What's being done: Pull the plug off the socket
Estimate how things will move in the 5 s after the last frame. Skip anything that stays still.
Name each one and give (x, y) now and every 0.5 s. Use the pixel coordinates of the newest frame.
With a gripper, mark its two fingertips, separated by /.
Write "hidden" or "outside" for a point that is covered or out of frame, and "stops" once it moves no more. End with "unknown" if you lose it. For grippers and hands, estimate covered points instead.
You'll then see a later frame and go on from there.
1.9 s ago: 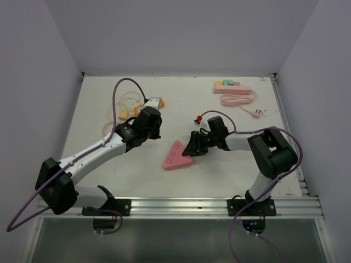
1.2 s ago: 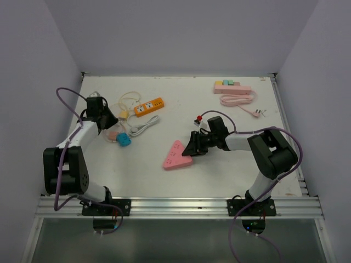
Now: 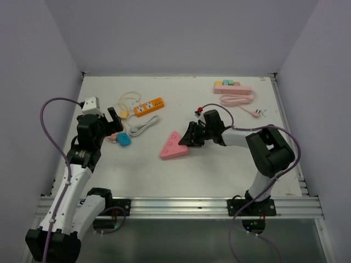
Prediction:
pink triangular socket: (174, 147) (159, 129) (154, 120) stops
long pink power strip: (233, 90) (233, 90) (233, 90) (233, 90) (233, 90) (233, 90) (230, 88) (224, 91) (216, 103) (208, 116) (198, 128)
dusty pink cube plug: (237, 84) (237, 84) (237, 84) (237, 84) hidden hidden hidden (228, 86) (223, 102) (217, 119) (207, 131)
green cube plug: (231, 83) (231, 83) (231, 83) (231, 83) (231, 83) (231, 83) (229, 81) (223, 84) (219, 98) (215, 113) (205, 124)
teal cube plug: (225, 83) (225, 83) (225, 83) hidden (225, 83) (225, 83) (223, 81) (218, 83) (215, 96) (212, 108) (202, 119)
yellow cube plug: (219, 83) (219, 83) (219, 83) hidden (219, 83) (219, 83) (217, 82) (212, 84) (212, 94) (211, 104) (200, 114)
orange power strip: (149, 107) (144, 105) (140, 103) stops
robot's right gripper: (180, 143)/(184, 145) (163, 123)/(168, 125) (160, 116)/(168, 119) (190, 101)/(202, 107) (226, 97)/(237, 109) (226, 97)/(235, 109) (228, 99)/(231, 105) (227, 109)/(227, 109) (217, 136)/(217, 136) (201, 171)/(201, 171) (188, 190)/(194, 189)

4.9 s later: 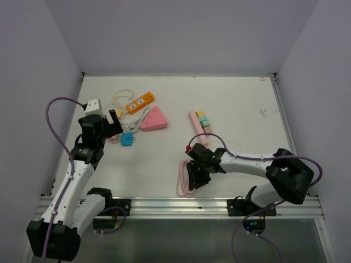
long pink power strip: (198, 128) (195, 131) (196, 131) (196, 131) (179, 142) (172, 150) (172, 150) (172, 150) hidden (170, 145) (169, 145)
dusty pink cube plug: (207, 130) (207, 132) (206, 132) hidden hidden hidden (183, 151) hidden hidden (182, 152) (177, 154)
green cube plug: (205, 124) (203, 126) (203, 126) (203, 126) (185, 137) (178, 144) (178, 144) hidden hidden (180, 145) (177, 147)
teal cube plug: (203, 119) (200, 122) (200, 122) (200, 122) (183, 132) (174, 140) hidden hidden hidden (179, 139) (177, 141)
yellow cube plug: (201, 114) (197, 117) (197, 117) (197, 117) (179, 128) (170, 135) hidden hidden hidden (180, 132) (179, 134)
robot's left gripper: (99, 127)/(119, 122) (110, 132)/(128, 127) (132, 135)/(149, 130) (144, 141)/(161, 137) (143, 145)/(160, 140) (144, 152)/(160, 146) (163, 157)/(180, 150) (172, 162)/(187, 157) (176, 164)/(185, 162) (172, 163)/(177, 162) (166, 163)/(170, 163)
robot's right gripper: (190, 189)/(194, 188) (177, 170)/(192, 166) (203, 148)/(216, 149) (200, 144)/(209, 144) (186, 155)/(191, 153) (174, 166)/(188, 161) (196, 151)/(215, 151) (207, 151)/(226, 154) (207, 152)/(226, 154) (197, 153)/(215, 154) (185, 155)/(198, 157)

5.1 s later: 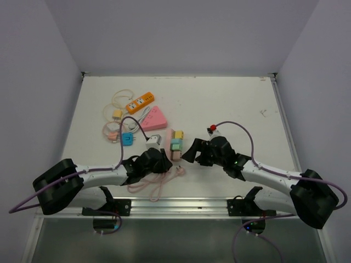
long pink power strip: (169, 145) (171, 146) (172, 142) (173, 141) (175, 142) (170, 138) (169, 138) (172, 139) stops
dusty pink cube plug: (176, 155) (178, 155) (179, 149) (180, 147) (185, 146) (194, 140) (205, 139) (207, 146) stops
green cube plug: (176, 148) (178, 148) (179, 142) (180, 140) (182, 140) (176, 134) (175, 134) (178, 136) (179, 137) stops
teal cube plug: (177, 142) (179, 142) (180, 137) (181, 135) (183, 134) (175, 129) (174, 129) (178, 131) stops
yellow cube plug: (179, 135) (182, 135) (183, 130) (184, 128) (184, 128) (175, 123) (174, 123) (179, 125) (181, 126) stops
robot's left gripper: (167, 163)/(172, 163) (169, 163)/(173, 163) (172, 157)/(175, 157) (173, 156)/(176, 156) (177, 157)/(180, 156) (171, 152)/(175, 150) (170, 152)/(174, 150) (172, 153)/(176, 152) stops
robot's right gripper: (182, 156)/(195, 159) (178, 159)/(187, 160) (174, 153)/(180, 153) (176, 151)/(180, 152) (181, 150)/(185, 151) (189, 140)/(193, 141) (201, 142)/(205, 143) (199, 144)/(208, 149) (207, 141)/(221, 147) (185, 135)/(198, 139) (176, 135)/(187, 139)

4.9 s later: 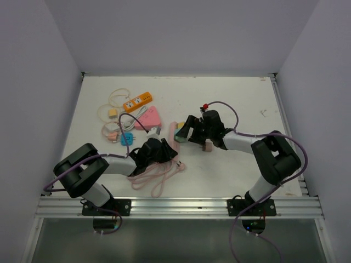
long pink power strip: (174, 140) (174, 140) (173, 142) (173, 144) (175, 146) (178, 148) (176, 145) stops
green cube plug: (180, 138) (180, 138) (179, 140) (179, 142) (181, 144) (185, 145) (192, 137) (200, 136) (210, 137) (214, 140) (214, 140)
teal cube plug: (180, 133) (180, 133) (178, 135) (179, 137) (180, 139) (184, 140) (182, 135) stops
yellow cube plug: (182, 126) (182, 126) (180, 128) (181, 130) (183, 132) (187, 133) (182, 128) stops
robot's right gripper: (177, 135)/(188, 139) (177, 136)/(182, 138) (176, 139)/(181, 141) (176, 142)/(181, 144) (178, 143)/(183, 145) (183, 144)/(188, 146) (190, 136)/(195, 138) (204, 132)/(209, 136) (209, 134)/(214, 138) (212, 133)/(223, 140) (197, 132)/(209, 136)

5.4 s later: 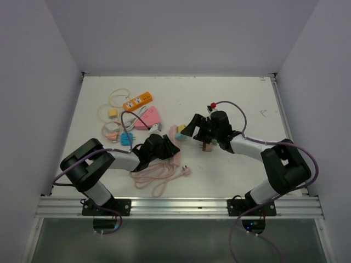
long pink power strip: (175, 145) (175, 146) (176, 149) (176, 151) (179, 152) (179, 151) (178, 151) stops
teal cube plug: (181, 136) (181, 136) hidden (183, 141) hidden (191, 132) (198, 130) (215, 133) (217, 134) hidden hidden
yellow cube plug: (182, 129) (182, 130) (183, 133) (184, 134) (186, 135) (185, 135) stops
robot's right gripper: (182, 132)/(193, 137) (176, 135)/(184, 138) (178, 139)/(184, 141) (178, 142)/(183, 144) (181, 143)/(186, 145) (185, 141)/(191, 144) (200, 126)/(205, 129) (211, 132)/(216, 136) (213, 129)/(224, 137) (212, 124)/(224, 131) (182, 131)/(193, 135)

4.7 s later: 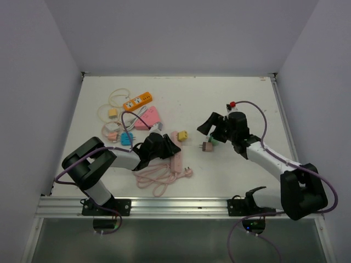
pink triangular socket: (149, 120) (149, 120) (149, 120) (149, 120) (149, 120) (149, 120) (149, 120) (149, 119) (154, 112) stops
long pink power strip: (176, 152) (176, 152) (176, 152) (178, 154) (177, 152) (176, 152) (174, 151) (168, 148) (156, 139) stops
yellow cube plug: (182, 135) (183, 137) (183, 137) (187, 139) (194, 132) (212, 126) (230, 128) (228, 137) stops
robot's left gripper: (176, 151)/(179, 149) (176, 151)/(179, 150) (176, 151)/(179, 150) (178, 153)/(182, 152) (175, 151)/(179, 149) (175, 151)/(179, 149) (175, 151)/(179, 149) (166, 147)/(170, 145) (150, 139)/(159, 136) (133, 127)/(151, 123) (70, 111)/(93, 103)
robot's right gripper: (199, 128)/(211, 133) (177, 132)/(189, 136) (180, 135)/(183, 137) (185, 138)/(188, 139) (192, 132)/(195, 133) (214, 121)/(217, 123) (227, 129)/(229, 132) (223, 129)/(234, 139) (233, 118)/(247, 128) (243, 104)/(258, 114) (272, 103)/(296, 110)

